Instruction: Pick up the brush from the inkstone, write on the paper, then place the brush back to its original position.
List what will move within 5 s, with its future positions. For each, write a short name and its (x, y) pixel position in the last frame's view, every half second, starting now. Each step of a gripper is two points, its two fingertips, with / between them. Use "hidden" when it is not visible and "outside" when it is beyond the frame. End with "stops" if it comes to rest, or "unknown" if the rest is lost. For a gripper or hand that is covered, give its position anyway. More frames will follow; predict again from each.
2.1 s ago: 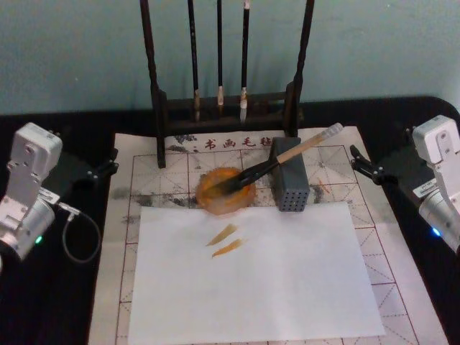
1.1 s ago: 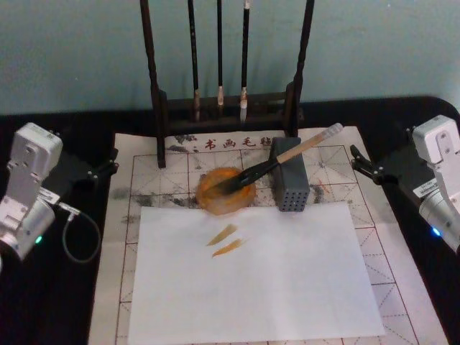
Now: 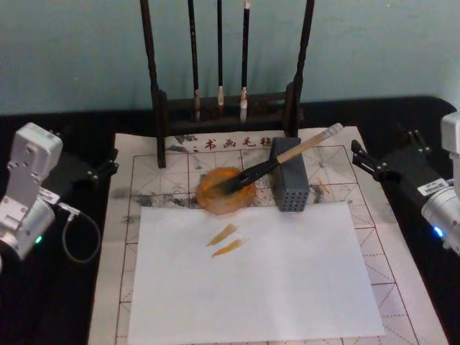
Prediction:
robot's right gripper: (355, 142)/(397, 126) (340, 146)/(376, 141) (327, 135)/(353, 141) (323, 125)/(341, 140) (318, 120)/(331, 139) (318, 121)/(330, 141) (317, 123)/(329, 143) (317, 122)/(329, 142) (318, 124)/(328, 140) (321, 128)/(325, 136) (323, 132)/(325, 135)

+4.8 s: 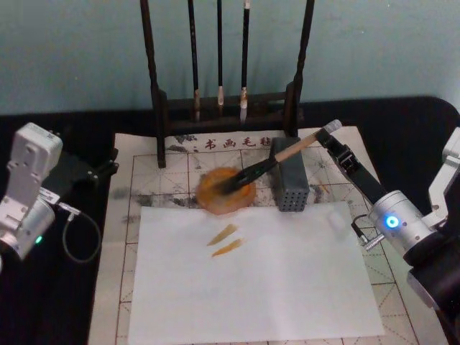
large calligraphy brush: (268, 162) (268, 162) (270, 157) (272, 154) (279, 158) (284, 172) (289, 187) (280, 206) (277, 212) (275, 216) (276, 216)
robot's right gripper: (323, 132)/(325, 135) (323, 132)/(325, 135) (328, 127)/(330, 131) (331, 123)/(332, 127) (341, 122)/(342, 125) (354, 129)/(355, 132) (354, 143)/(355, 145) (336, 159)/(337, 161) (328, 163)/(331, 164) (325, 166)/(327, 167) (324, 167)/(326, 168)

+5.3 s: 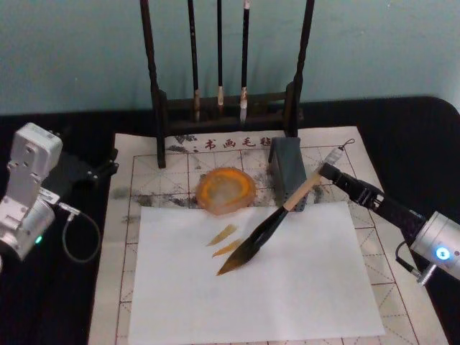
large calligraphy brush: (277, 216) (284, 213) (289, 206) (294, 199) (296, 192) (292, 186) (286, 177) (279, 165) (272, 154) (269, 155) (268, 157)
robot's right gripper: (326, 166)/(329, 167) (334, 164)/(336, 165) (342, 161)/(345, 162) (346, 156)/(349, 156) (352, 145)/(354, 146) (349, 144)/(351, 145) (346, 133)/(348, 135) (338, 121)/(340, 124) (325, 119)/(327, 121) (319, 120)/(322, 123) (320, 125)/(322, 128)

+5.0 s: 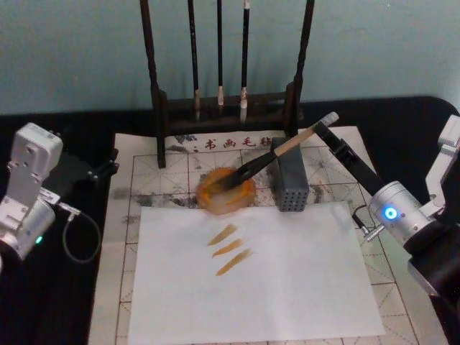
robot's right gripper: (320, 125)/(322, 128) (323, 132)/(325, 135) (328, 137)/(331, 140) (329, 137)/(331, 140) (329, 137)/(331, 140) (326, 134)/(331, 141) (323, 130)/(334, 145) (323, 129)/(336, 146) (332, 142)/(350, 151) (353, 159)/(384, 157) (357, 158)/(391, 154)

